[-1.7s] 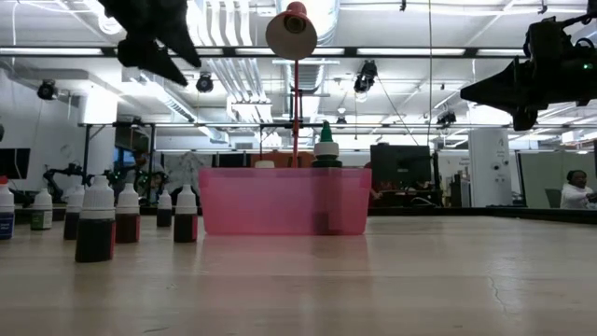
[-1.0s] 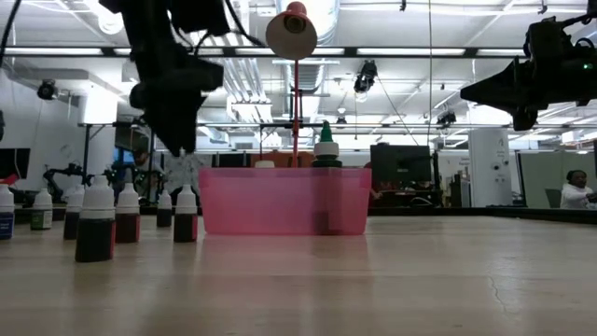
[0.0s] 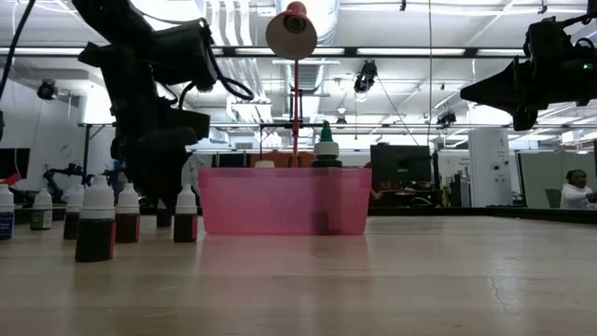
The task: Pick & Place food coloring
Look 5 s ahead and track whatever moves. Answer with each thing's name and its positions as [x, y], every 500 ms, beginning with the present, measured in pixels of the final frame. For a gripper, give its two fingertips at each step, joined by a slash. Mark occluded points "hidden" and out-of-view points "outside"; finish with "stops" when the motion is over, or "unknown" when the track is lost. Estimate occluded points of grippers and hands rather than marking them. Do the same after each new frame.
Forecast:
small dark dropper bottle: [164, 208] [164, 208] [178, 186] [196, 158] [213, 130] [254, 141] [277, 172] [275, 195] [274, 206] [272, 210] [271, 212]
robot's left gripper: [167, 205]/[179, 208] [166, 206]/[174, 208] [167, 207]/[170, 208] [178, 195]/[180, 195] [207, 132]/[209, 132] [260, 132]/[261, 132] [278, 167]/[278, 167] [276, 194]/[276, 195] [273, 202]/[273, 202] [276, 203]/[275, 204] [273, 206]/[273, 207]

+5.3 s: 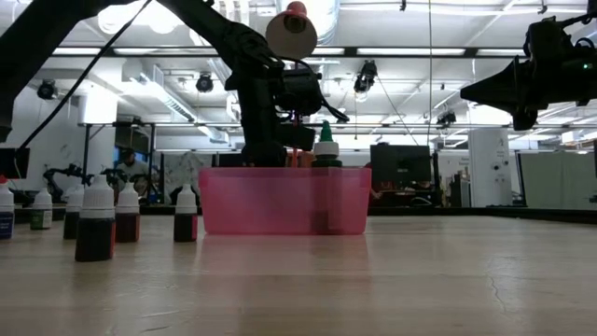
robot's left gripper: [274, 206]/[273, 207] [273, 202]/[271, 204] [271, 154]/[271, 153] [214, 87]/[221, 78] [185, 95]/[197, 80] [209, 106]/[231, 87] [160, 129]/[182, 120] [178, 179]/[200, 175] [181, 195]/[201, 195] [181, 197]/[202, 196] [185, 199]/[195, 199]

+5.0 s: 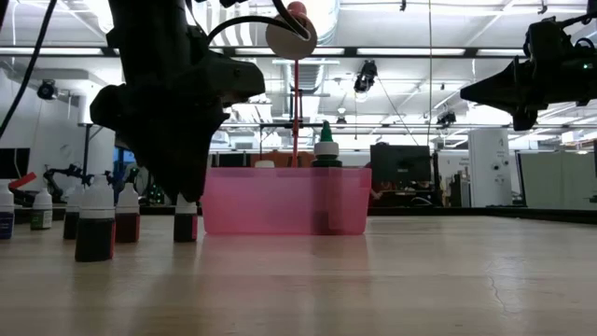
red-label dropper bottle: [186, 214] [188, 203] [209, 164] [229, 125] [253, 100] [273, 157] [279, 184] [276, 197] [273, 210] stops
robot's left gripper: [185, 199]/[195, 199] [191, 189]/[195, 188] [189, 117]/[192, 115] [219, 64]/[220, 62] [254, 92]/[254, 91] [274, 145]/[274, 145] [280, 175]/[280, 175] [274, 189]/[276, 189] [271, 193]/[273, 193] stops

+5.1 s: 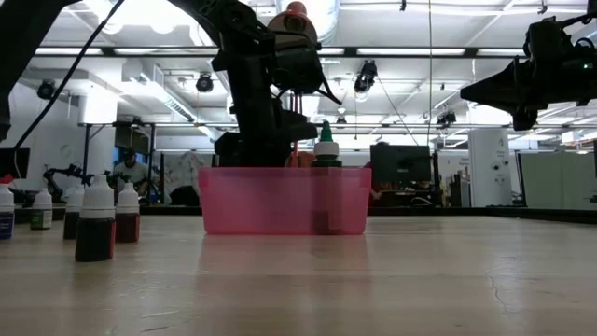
red-label dropper bottle: [96, 219] [96, 219] [96, 219] [96, 219] [96, 219] [96, 219] [96, 219] [96, 219] [96, 219] [122, 182] [148, 145]
robot's left gripper: [273, 196]/[275, 196] [267, 196]/[278, 197] [270, 153]/[283, 149] [248, 37]/[245, 20] [151, 32]/[126, 3] [116, 93]/[85, 70] [108, 172]/[71, 168] [120, 210]/[87, 215] [120, 222]/[86, 229] [110, 225]/[100, 227] [147, 169]/[141, 168]

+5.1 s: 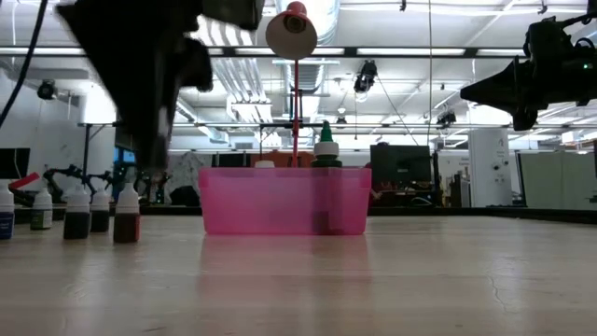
red-label dropper bottle: [153, 137] [215, 79] [261, 91] [278, 128] [284, 164] [282, 186] [279, 191] [280, 191] [276, 180] [269, 190] [271, 197]
robot's left gripper: [159, 146]/[154, 144] [217, 87]/[214, 83] [259, 96]/[259, 93] [278, 133]/[280, 132] [281, 167]/[284, 167] [279, 186]/[282, 186] [276, 192]/[279, 192] [280, 190]/[283, 190] [271, 181]/[273, 181] [272, 188]/[272, 188] [272, 196]/[272, 196]

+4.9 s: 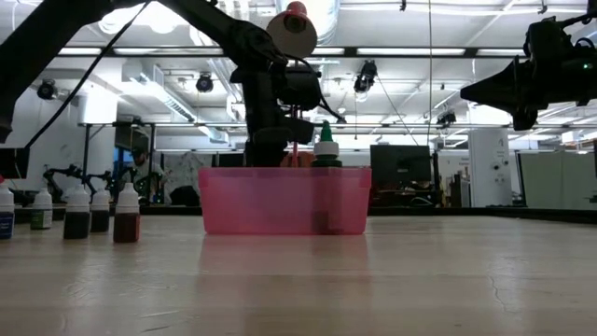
red-label dropper bottle: [271, 196] [271, 202] [271, 207] [270, 210] stops
robot's left gripper: [272, 194]/[272, 194] [272, 201]/[272, 202] [274, 202]/[274, 203] [269, 208]/[270, 209] [272, 206]/[273, 206] [271, 205]/[273, 207] [270, 195]/[272, 196] [269, 145]/[272, 144] [210, 87]/[216, 83] [168, 99]/[181, 95] [137, 154]/[155, 148]

